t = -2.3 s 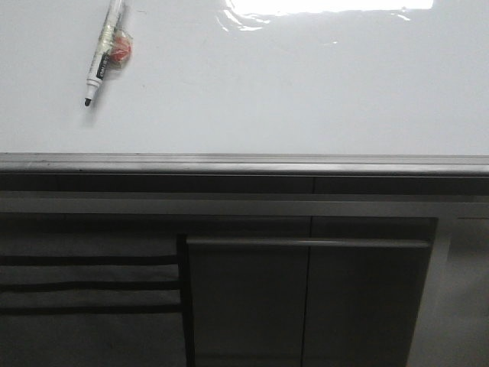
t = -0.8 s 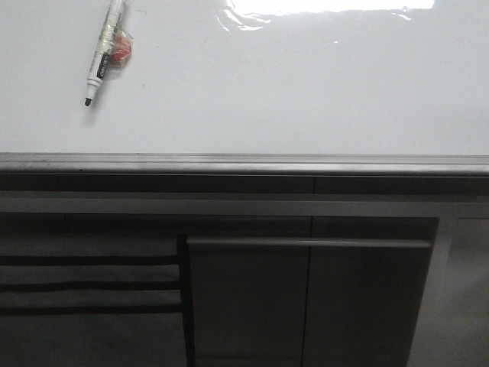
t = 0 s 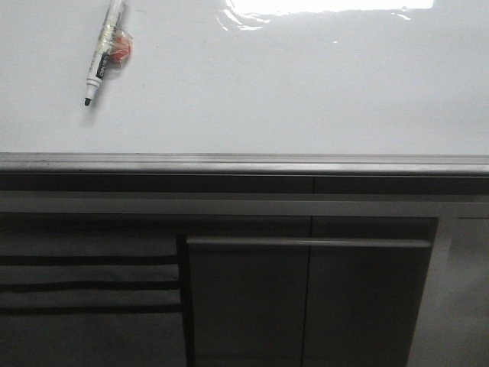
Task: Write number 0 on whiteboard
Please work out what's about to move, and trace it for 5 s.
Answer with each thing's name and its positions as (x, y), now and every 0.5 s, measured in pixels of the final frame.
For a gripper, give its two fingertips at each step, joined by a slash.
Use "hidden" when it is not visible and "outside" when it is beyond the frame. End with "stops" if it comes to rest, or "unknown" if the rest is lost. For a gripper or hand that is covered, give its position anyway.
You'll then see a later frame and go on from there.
whiteboard marker with taped red magnet: (106, 47) (106, 47) (106, 47) (106, 47) (127, 74) (156, 90) (209, 60) (213, 50) (219, 42) (257, 5) (262, 29)
left gripper: outside outside (114, 80)/(60, 69) (116, 83)/(82, 77) (102, 122)/(89, 102) (101, 149)/(109, 117) (149, 131)/(163, 94) (152, 122)/(168, 86) (145, 106)/(155, 72) (126, 31)/(115, 4) outside
right gripper: outside outside outside outside outside (397, 41)/(409, 39) (270, 68)/(284, 35) (257, 73)/(270, 38) (253, 63)/(266, 34) outside outside

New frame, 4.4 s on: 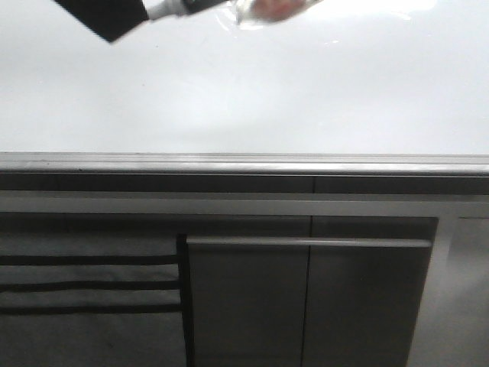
whiteboard marker with taped red magnet: (256, 0) (261, 24) (267, 48) (272, 73) (297, 47) (268, 15) (272, 62) (247, 31) (246, 28) (225, 17) (161, 10)
left gripper: (126, 31)/(115, 4) outside outside outside outside outside (23, 75)/(40, 29) (196, 101)/(183, 52) (205, 113)/(187, 61) (192, 92)/(176, 49) (147, 64)/(145, 33)
right gripper: outside outside outside (280, 70)/(295, 75) (305, 39)/(323, 43) (284, 6)/(301, 11) (325, 53)/(317, 27) (289, 30)/(286, 7) (286, 27)/(284, 4) (285, 26)/(284, 3) outside

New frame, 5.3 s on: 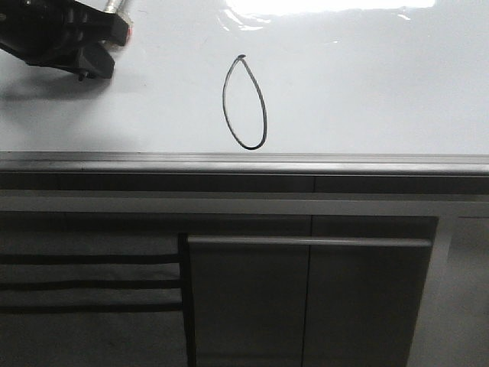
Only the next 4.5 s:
whiteboard marker with taped red magnet: (110, 21) (108, 25) (106, 29) stops

